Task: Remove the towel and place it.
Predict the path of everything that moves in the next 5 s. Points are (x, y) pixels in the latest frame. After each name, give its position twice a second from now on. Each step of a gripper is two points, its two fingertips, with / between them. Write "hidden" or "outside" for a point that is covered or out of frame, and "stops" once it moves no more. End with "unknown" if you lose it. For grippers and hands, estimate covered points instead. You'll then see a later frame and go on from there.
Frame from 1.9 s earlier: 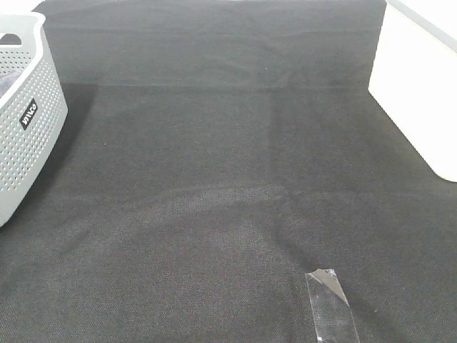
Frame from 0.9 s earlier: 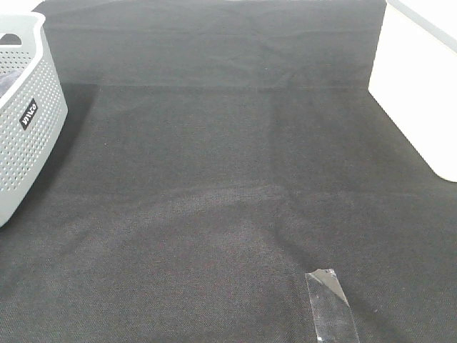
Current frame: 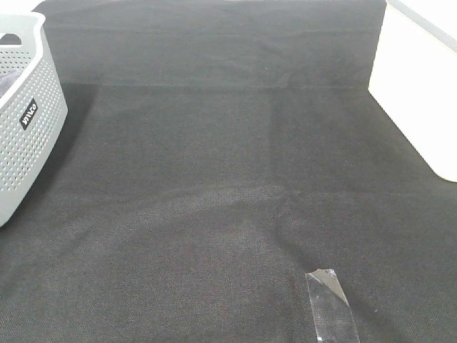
brown towel: hidden hidden hidden hidden hidden hidden (108, 57) (123, 60) (136, 78) (136, 75) (137, 74)
right gripper: outside outside outside outside outside outside (346, 79)/(326, 123) (286, 84)/(273, 119) (255, 94)/(245, 125) (230, 105)/(217, 137) (221, 111)/(207, 136)

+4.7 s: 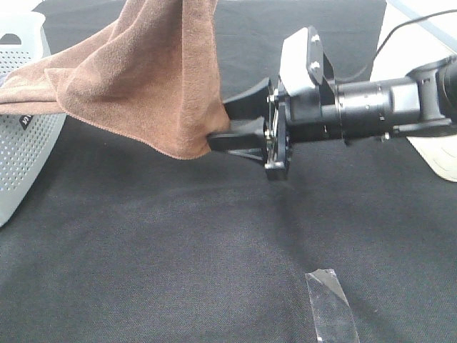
brown towel: (136, 74) (138, 74) (146, 62) (173, 55) (220, 63) (216, 37) (191, 18) (218, 15) (212, 13) (219, 11) (225, 17)
right gripper: (221, 109)/(208, 141) (221, 113)/(207, 134) (231, 98)/(228, 110) (239, 85)/(244, 94) outside outside outside outside outside outside outside

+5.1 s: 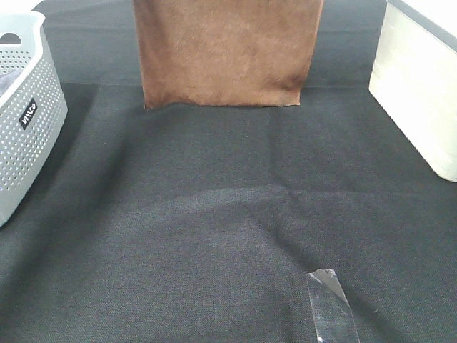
brown towel: (226, 18) (216, 28) (233, 32) (246, 35) (237, 39) (243, 54) (250, 84) (236, 148) (215, 232) (208, 268) (210, 266)

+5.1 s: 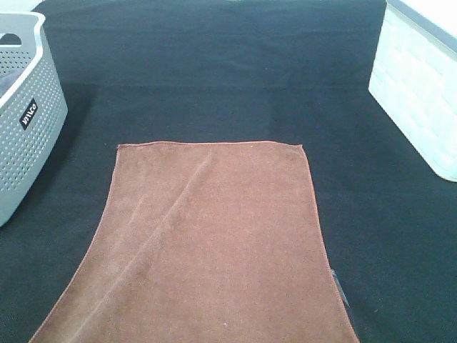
left gripper: outside outside outside outside outside outside (54, 21)/(107, 22) (79, 57)/(128, 55) (99, 108)/(143, 107) (96, 146)/(139, 147) (98, 160)/(139, 161)
right gripper: outside outside outside outside outside outside outside (318, 56)/(350, 61) (307, 88)/(337, 93) (293, 124)/(321, 129) (293, 136)/(320, 140)

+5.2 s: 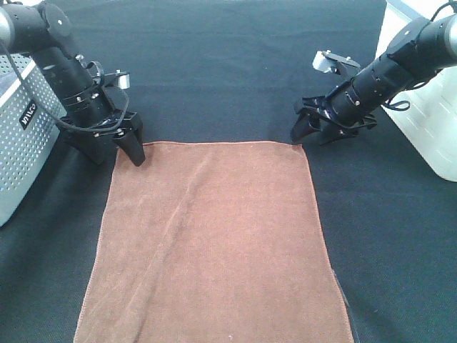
brown towel: (216, 263) (216, 263) (216, 263) (216, 263) (216, 256) (221, 235) (230, 222) stops
left gripper: (99, 163)/(139, 164) (105, 161)/(141, 161) (110, 158)/(143, 158) (124, 158)/(142, 158) (139, 144)/(143, 143) (145, 103)/(149, 101) (152, 79)/(156, 76) (157, 79)/(162, 76) (159, 89)/(163, 86) (159, 97)/(164, 94) (160, 96)/(164, 94)
right gripper: (293, 139)/(321, 143) (285, 144)/(312, 146) (277, 148)/(303, 149) (280, 152)/(294, 152) (286, 137)/(290, 137) (296, 93)/(300, 93) (304, 65)/(308, 66) (298, 74)/(303, 76) (296, 87)/(301, 89) (297, 93)/(302, 96) (298, 92)/(303, 94)

